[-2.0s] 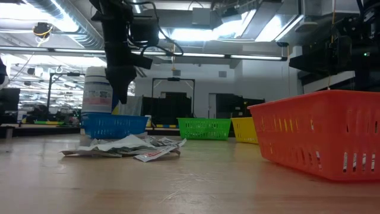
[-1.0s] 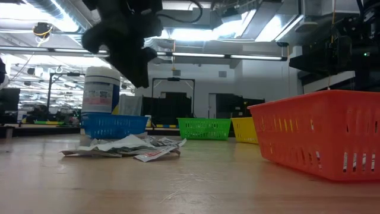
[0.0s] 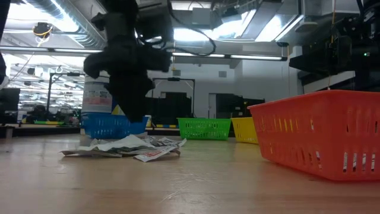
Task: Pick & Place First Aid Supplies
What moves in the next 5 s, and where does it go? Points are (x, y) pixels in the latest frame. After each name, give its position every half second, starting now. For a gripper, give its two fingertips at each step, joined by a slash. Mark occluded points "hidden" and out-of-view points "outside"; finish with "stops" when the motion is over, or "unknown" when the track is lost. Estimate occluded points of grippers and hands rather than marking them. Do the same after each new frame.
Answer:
small white and red packet: (154, 141) (154, 141) (148, 139) (143, 139) (157, 105) (212, 44) (243, 5) hidden hidden hidden hidden
robot's left gripper: (140, 123)/(134, 123) (139, 134)/(138, 135) (133, 145)/(134, 145) (133, 143)/(133, 143) (153, 106)/(153, 106) (215, 39)/(215, 39) outside outside (340, 20)/(342, 16) (311, 10)/outside (149, 11)/outside

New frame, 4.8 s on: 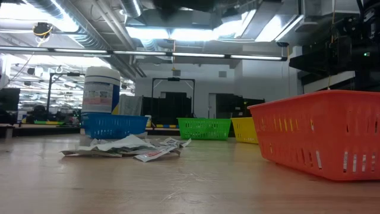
large white wrapped bandage: (116, 144) (116, 144) (117, 143) (117, 142) (118, 141) (113, 141) (121, 94) (169, 49) (216, 5) (209, 37) (203, 71)
robot's left gripper: (209, 4)/outside (104, 44)/(86, 38) (92, 105)/(72, 110) (101, 131)/(78, 138) (105, 156)/(88, 163) (95, 157)/(95, 157) (104, 63)/(104, 63) outside outside (216, 24)/(216, 24) (205, 60)/(205, 60)

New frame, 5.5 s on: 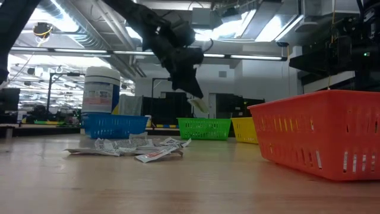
white square sachet: (145, 143) (145, 143) (145, 143) (145, 143) (145, 143) (145, 143) (145, 143) (145, 143) (150, 139) (162, 128) (175, 118)
robot's left gripper: (202, 98)/(202, 98) (200, 100)/(201, 99) (204, 85)/(205, 83) (207, 69)/(209, 67) (188, 67)/(189, 63) (165, 84)/(165, 84) (145, 119)/(143, 121) (144, 131)/(141, 133) (143, 141)/(139, 143) (142, 145)/(142, 145) (166, 125)/(166, 125)

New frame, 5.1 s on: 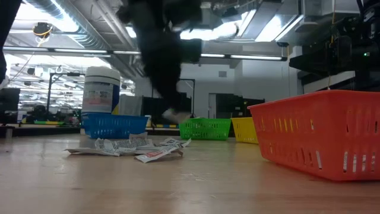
white square sachet: (177, 116) (245, 32) hidden hidden (353, 2) (344, 53) hidden hidden hidden hidden hidden
robot's left gripper: (178, 113)/(178, 113) (244, 23)/(244, 23) outside outside outside outside outside outside (105, 55)/(101, 52) (88, 107)/(81, 107) (64, 124)/(49, 124)

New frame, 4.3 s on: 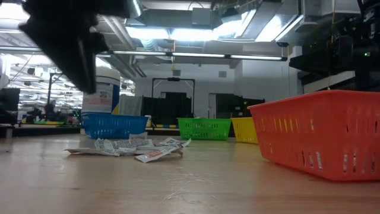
long white and red packet: (92, 152) (92, 152) (92, 152) (95, 152) (96, 150) (87, 147) (78, 144) hidden hidden (328, 14) (327, 35)
robot's left gripper: (90, 94)/(84, 92) (74, 123)/(63, 122) (66, 128)/(49, 130) (81, 153)/(63, 160) (98, 146)/(86, 153) (96, 160)/(90, 164) (65, 145)/(65, 145) outside outside outside (315, 49)/(315, 48)

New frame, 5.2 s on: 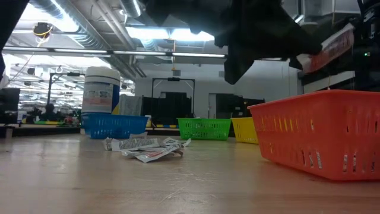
small white and red packet: (138, 137) (138, 137) (138, 137) (138, 137) (138, 137) (139, 137) (139, 137) (141, 137) (171, 113) (222, 72) (243, 45)
robot's left gripper: (318, 50)/(319, 50) (315, 61)/(322, 48) (261, 67)/(269, 50) (173, 84)/(175, 78) (141, 119)/(142, 119) (145, 126)/(146, 126) (141, 133)/(140, 134) (141, 145)/(141, 147) (158, 131)/(158, 131) (213, 79)/(213, 79) (249, 39)/(249, 38)

